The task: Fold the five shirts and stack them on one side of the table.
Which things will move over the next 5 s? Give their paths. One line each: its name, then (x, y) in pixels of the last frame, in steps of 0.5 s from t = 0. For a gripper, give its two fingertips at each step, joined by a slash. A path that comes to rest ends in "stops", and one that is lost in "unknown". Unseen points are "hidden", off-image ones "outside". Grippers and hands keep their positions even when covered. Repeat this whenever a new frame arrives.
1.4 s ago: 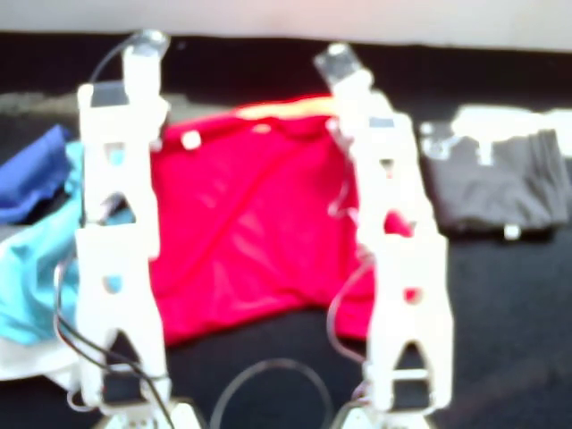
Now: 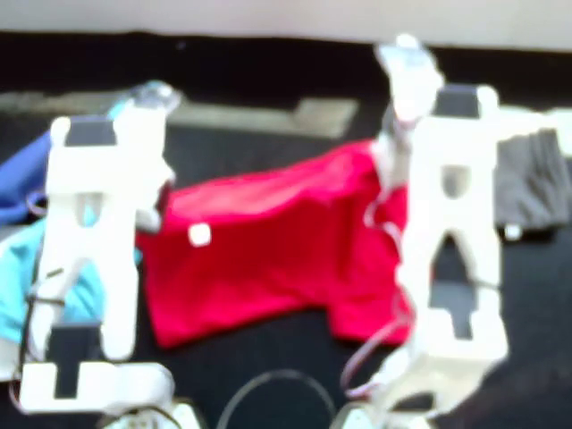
red shirt: (293, 247) (297, 251) (300, 256) (304, 260) (304, 260) (304, 260) (306, 261) (303, 264) (300, 266) (299, 266) (300, 257)
left gripper: (149, 225)/(144, 227) (157, 251)/(151, 253) (164, 276)/(159, 278) (172, 302)/(166, 304) (173, 314)/(167, 316) (176, 324)/(166, 324) (181, 328)/(163, 319) (182, 341)/(163, 331) (177, 304)/(158, 296) (181, 258)/(162, 253) (187, 228)/(171, 225)
right gripper: (392, 184)/(399, 182) (402, 228)/(408, 226) (412, 271)/(418, 269) (422, 315)/(428, 312) (422, 315)/(428, 312) (421, 315)/(429, 312) (416, 317)/(431, 312) (414, 322)/(433, 314) (412, 292)/(434, 283) (391, 248)/(413, 241) (383, 224)/(402, 218)

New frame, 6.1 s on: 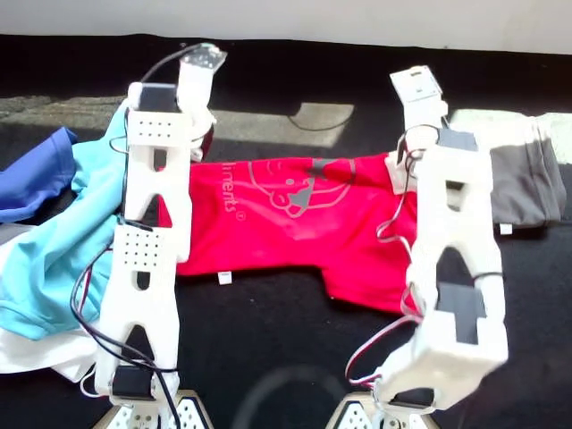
red shirt: (306, 223) (306, 223) (303, 223) (302, 223) (302, 223) (301, 220) (297, 213) (292, 198) (292, 194) stops
left gripper: (193, 163)/(186, 164) (190, 207)/(179, 207) (178, 234)/(166, 233) stops
right gripper: (402, 186)/(410, 183) (399, 226)/(415, 221) (392, 275)/(414, 265) (373, 300)/(395, 287) (373, 309)/(383, 302) (379, 287)/(386, 282) (386, 257)/(393, 252) (378, 195)/(385, 191) (343, 182)/(352, 177) (304, 184)/(315, 178) (264, 185)/(277, 179)

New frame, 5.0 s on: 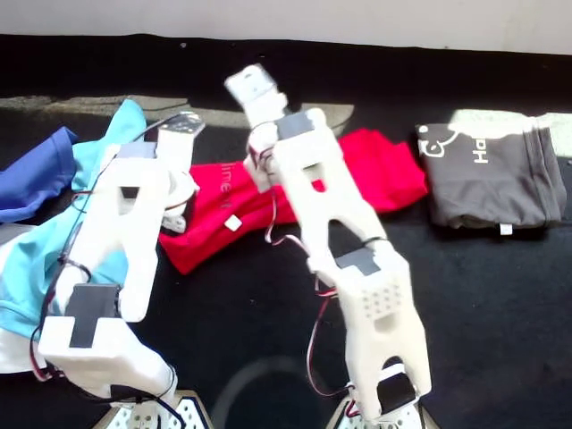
red shirt: (295, 193) (291, 197) (288, 200) (288, 200) (288, 200) (288, 200) (288, 200) (291, 200) (286, 197) (284, 193) (315, 191)
left gripper: (174, 235)/(165, 232) (147, 225)/(138, 224) (131, 226)/(122, 225) (128, 226)/(117, 226) (128, 226)/(115, 226) (139, 228)/(120, 229) (182, 236)/(150, 238) (186, 234)/(167, 234) (175, 220)/(165, 218) (175, 193)/(166, 192) (276, 191)/(269, 189)
right gripper: (264, 185)/(277, 179) (270, 222)/(281, 217) (248, 232)/(257, 227) (244, 222)/(254, 217) (246, 208)/(257, 203) (272, 189)/(286, 184) (380, 169)/(403, 166) (437, 217)/(459, 219) (455, 272)/(475, 276) (428, 315)/(443, 319) (426, 337)/(440, 342)

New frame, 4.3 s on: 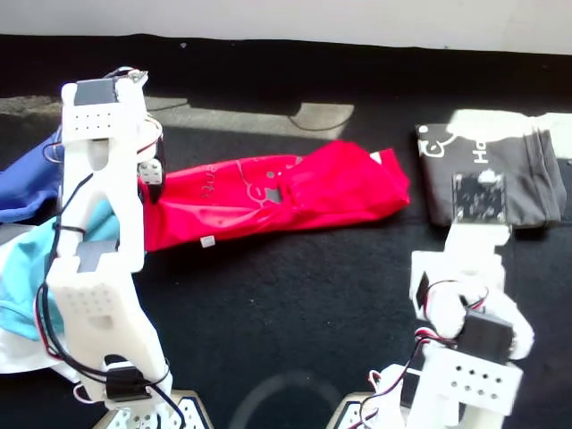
red shirt: (277, 194) (299, 192) (332, 188) (335, 187) (336, 188) (339, 190) (350, 198) (349, 198) (345, 196) (344, 196) (344, 187)
left gripper: (156, 200)/(147, 198) (221, 188)/(214, 186) (338, 193)/(332, 190) (368, 192)/(353, 184) (336, 183)/(315, 176) (326, 197)/(313, 192) (354, 201)/(338, 193) (331, 191)/(314, 183) (297, 179)/(280, 174) (245, 167)/(231, 164) (194, 208)/(182, 206)
right gripper: (432, 311)/(448, 314) (425, 326)/(439, 330) (427, 350)/(440, 355) (426, 352)/(440, 357) (426, 352)/(440, 357) (426, 352)/(440, 357) (426, 352)/(440, 357) (420, 333)/(437, 337) (413, 309)/(433, 311) (379, 248)/(404, 246) (367, 182)/(387, 178)

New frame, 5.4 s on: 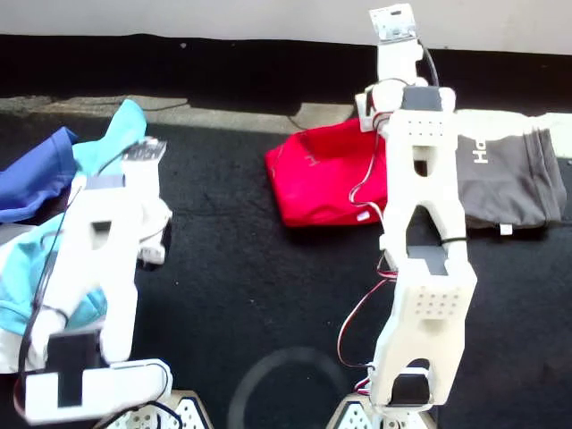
red shirt: (344, 174) (344, 175) (344, 175) (345, 175) (345, 174) (345, 174) (345, 174) (342, 175) (346, 173) (368, 167) (416, 170)
right gripper: (374, 130)/(383, 128) (364, 135)/(380, 132) (387, 116)/(416, 117) (378, 120)/(405, 120) (369, 124)/(395, 123) (372, 138)/(397, 138) (369, 158)/(392, 157) (359, 178)/(378, 176) (367, 176)/(375, 175) (391, 165)/(399, 165) (444, 173)/(452, 174)

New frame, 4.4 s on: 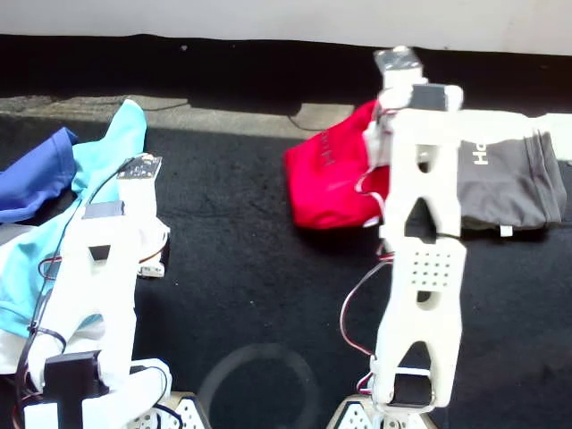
red shirt: (358, 166) (406, 169) (454, 172) (493, 174) (494, 174) stops
turquoise shirt: (76, 236) (76, 236) (76, 236) (76, 236) (76, 236) (76, 236) (76, 236) (76, 236) (77, 234) (105, 223) (189, 231)
left gripper: (156, 276)/(145, 274) (156, 279)/(145, 277) (156, 282)/(145, 280) (156, 284)/(146, 282) (153, 281)/(141, 280) (139, 267)/(119, 268) (124, 253)/(96, 256) (71, 289)/(31, 298) (51, 290)/(42, 294) (107, 252)/(98, 254) (200, 265)/(190, 261)
right gripper: (381, 164)/(389, 164) (433, 171)/(441, 172) (485, 179)/(493, 181) (531, 179)/(542, 184) (543, 153)/(564, 166) (529, 148)/(551, 160) (515, 142)/(539, 154) (463, 139)/(492, 147) (474, 150)/(505, 158) (443, 224)/(472, 230) (417, 275)/(442, 278)

